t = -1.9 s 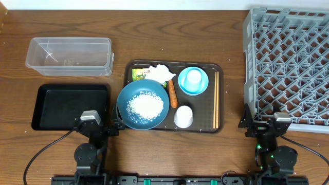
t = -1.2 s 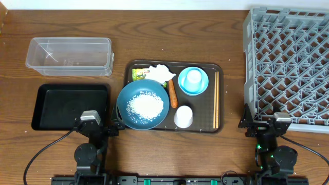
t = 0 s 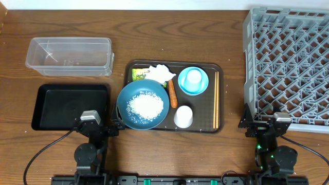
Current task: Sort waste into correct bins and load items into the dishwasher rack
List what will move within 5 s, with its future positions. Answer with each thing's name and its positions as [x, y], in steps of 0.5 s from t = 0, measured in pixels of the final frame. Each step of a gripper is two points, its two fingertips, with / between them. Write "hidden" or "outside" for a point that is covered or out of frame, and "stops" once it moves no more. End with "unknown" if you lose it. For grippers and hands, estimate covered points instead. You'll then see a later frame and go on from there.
robot's right gripper: [246, 104]/[273, 105] [250, 101]/[276, 103] [256, 98]/[271, 102] [254, 101]/[260, 98] [256, 100]/[267, 109] [255, 101]/[276, 109] [247, 103]/[273, 104] [248, 105]/[277, 107] [245, 108]/[273, 109] [245, 108]/[273, 109] [247, 102]/[276, 104]

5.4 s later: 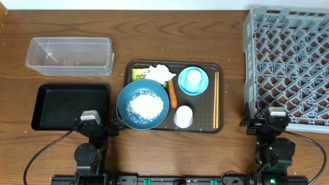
robot's left gripper: [91, 107]/[116, 104] [91, 107]/[116, 104] [112, 107]/[127, 105] [118, 107]/[133, 108] [123, 103]/[146, 99] [144, 98]/[168, 97] [150, 94]/[174, 95] [153, 92]/[178, 96] [152, 98]/[175, 102] [154, 100]/[171, 104] [158, 101]/[174, 106]

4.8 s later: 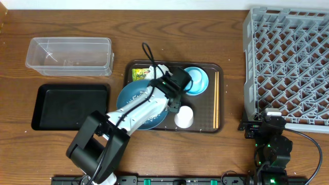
large blue plate: [143, 104] [143, 104] [141, 104] [132, 100] [114, 91] [97, 83] [71, 88] [75, 90] [70, 89] [60, 88] [59, 91]
pile of white rice: [145, 106] [145, 105] [143, 104] [133, 100] [115, 93] [96, 85] [77, 100] [76, 104] [72, 103] [66, 113] [66, 113]
robot's left gripper: [157, 101]/[173, 105] [159, 102]/[172, 106] [163, 104]/[168, 105] [164, 105]/[165, 105] [162, 98]/[163, 99] [124, 82]/[125, 82] [93, 72]/[94, 71] [84, 72]/[85, 72] [68, 72]/[68, 72] [51, 73]/[51, 73] [45, 76]/[45, 76]

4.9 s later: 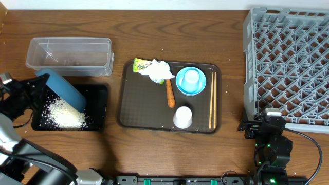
large blue plate: [61, 90] [54, 94] [60, 99] [65, 103] [103, 95] [133, 96] [139, 103] [141, 104] stops
robot's left gripper: [47, 76]/[47, 76] [39, 83]/[38, 83] [43, 86]/[43, 85] [60, 87]/[60, 87] [122, 88]/[123, 88] [158, 96]/[159, 96] [163, 102]/[164, 102] [160, 104]/[166, 105] [106, 90]/[130, 83] [72, 102]/[97, 86] [72, 102]/[97, 86]
robot's right gripper: [244, 108]/[271, 109] [244, 108]/[271, 109] [244, 108]/[271, 109] [244, 108]/[271, 109] [244, 108]/[271, 109] [244, 108]/[271, 109] [244, 108]/[271, 109] [244, 108]/[271, 109] [244, 108]/[271, 109] [240, 107]/[265, 108] [236, 102]/[247, 100]

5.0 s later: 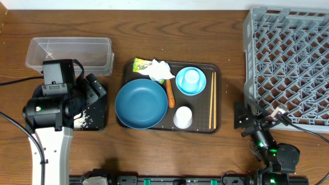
white cup: [183, 118] [183, 118] [183, 118] [183, 118] [183, 118] [186, 116] [210, 101] [248, 79] [266, 81] [283, 82] [292, 84]
robot's right gripper: [236, 102]/[247, 100] [229, 97]/[248, 94] [179, 106]/[202, 96] [173, 111]/[195, 101] [174, 116]/[196, 109] [178, 114]/[192, 110] [191, 96]/[207, 93] [285, 57]/[302, 64] [300, 63]/[315, 72] [294, 60]/[315, 72] [287, 62]/[300, 69]

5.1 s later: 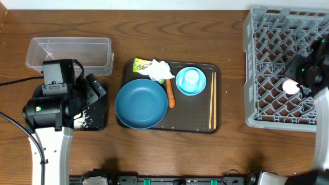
robot's right gripper: [290, 68]/[297, 71] [299, 79]/[302, 81] [294, 80]/[294, 81] [292, 86]/[293, 87] [296, 82]/[297, 83] [297, 79]/[297, 79] [293, 87]/[293, 88] [295, 83]/[297, 84] [309, 84]/[309, 84] [245, 48]/[266, 54] [178, 69]/[200, 64]

